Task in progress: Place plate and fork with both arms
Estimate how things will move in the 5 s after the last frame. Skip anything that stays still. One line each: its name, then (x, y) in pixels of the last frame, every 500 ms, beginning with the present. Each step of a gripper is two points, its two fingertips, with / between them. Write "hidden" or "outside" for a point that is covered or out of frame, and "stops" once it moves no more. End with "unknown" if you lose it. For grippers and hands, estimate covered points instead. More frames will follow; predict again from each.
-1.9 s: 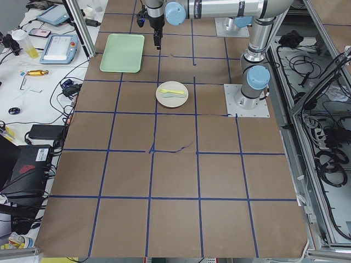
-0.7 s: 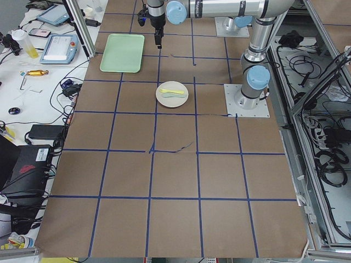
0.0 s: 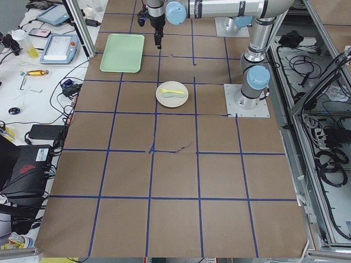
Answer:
robot's left gripper: (160, 49)/(161, 38) (160, 49)/(161, 38) (157, 51)/(158, 40) (157, 50)/(158, 39) (158, 51)/(159, 40) (159, 53)/(160, 42) (159, 53)/(161, 42) (159, 58)/(160, 48) (161, 82)/(161, 71) (166, 103)/(164, 90) (172, 107)/(169, 95)
robot's right gripper: outside outside (170, 0)/outside (169, 0)/outside outside (169, 0)/outside (169, 3)/outside (169, 4)/outside (170, 7)/outside (171, 10)/(171, 2) (171, 12)/(171, 4)

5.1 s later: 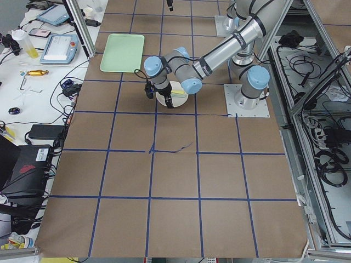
round white plate: (172, 94) (172, 94) (172, 94) (171, 94) (169, 93) (164, 89) (156, 81) (144, 69) (131, 57) (127, 53) (125, 52)
yellow fork: (172, 91) (172, 91) (172, 91) (171, 91) (169, 90) (164, 87) (156, 79) (144, 67) (131, 54) (127, 50) (126, 49)
pale green spoon: (174, 95) (174, 95) (174, 95) (173, 95) (171, 95) (166, 91) (158, 83) (145, 70) (133, 58) (129, 54) (127, 53)
robot's left gripper: (172, 108)/(170, 95) (172, 111)/(170, 99) (174, 112)/(173, 101) (175, 110)/(174, 106) (171, 108)/(170, 106) (163, 100)/(163, 99) (154, 88)/(154, 88) (142, 73)/(142, 72) (131, 64)/(131, 64) (123, 60)/(123, 59) (126, 61)/(126, 60)

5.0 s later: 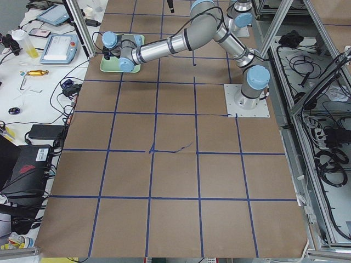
robot's left gripper: (126, 61)/(126, 60) (127, 62)/(127, 61) (127, 64)/(127, 60) (122, 61)/(121, 50) (127, 77)/(128, 65) (136, 91)/(138, 79) (142, 94)/(143, 83) (143, 95)/(145, 84) (144, 97)/(145, 86) stops
robot's right gripper: (173, 14)/(172, 7) (172, 14)/(172, 7) (172, 14)/(171, 7) (169, 14)/(168, 7) (157, 20)/(158, 14) (148, 26)/(149, 19) (135, 35)/(137, 29) (128, 42)/(130, 38) (127, 46)/(128, 43) (128, 50)/(129, 47) (129, 53)/(130, 50)

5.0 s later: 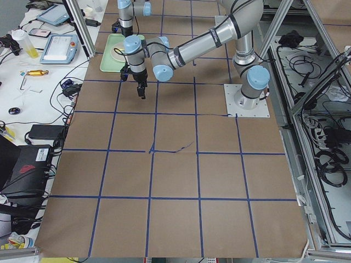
robot's right gripper: (129, 52)/(130, 50) (128, 52)/(129, 49) (129, 51)/(130, 48) (129, 52)/(130, 49) (130, 51)/(130, 50) (129, 48)/(129, 47) (130, 41)/(130, 41) (132, 40)/(132, 40) (132, 41)/(132, 39) (128, 45)/(130, 40) (126, 48)/(128, 44)

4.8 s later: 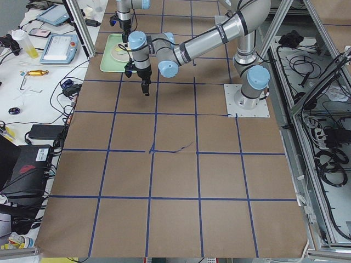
yellow fork: (125, 49) (125, 49) (125, 49) (125, 48) (125, 42) (124, 37) (125, 36) (127, 38) (129, 39) stops
robot's right gripper: (126, 47)/(128, 42) (127, 49)/(128, 47) (128, 51)/(129, 49) (129, 52)/(129, 50) (128, 50)/(128, 49) (128, 40)/(128, 40) (132, 35)/(132, 34) (133, 39)/(133, 39) (132, 42)/(132, 41) (132, 42)/(132, 40) (133, 30)/(133, 24)

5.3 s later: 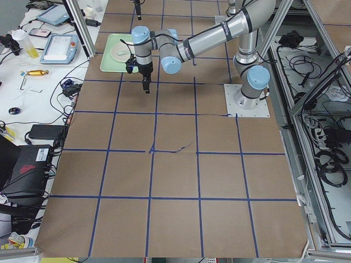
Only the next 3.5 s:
robot's left gripper: (148, 94)/(149, 83) (153, 82)/(153, 72) (155, 63)/(154, 52) (151, 59)/(151, 48) (153, 53)/(154, 43) (159, 48)/(160, 37) stops
robot's right gripper: (138, 22)/(138, 16) (151, 4)/outside outside outside outside outside stops

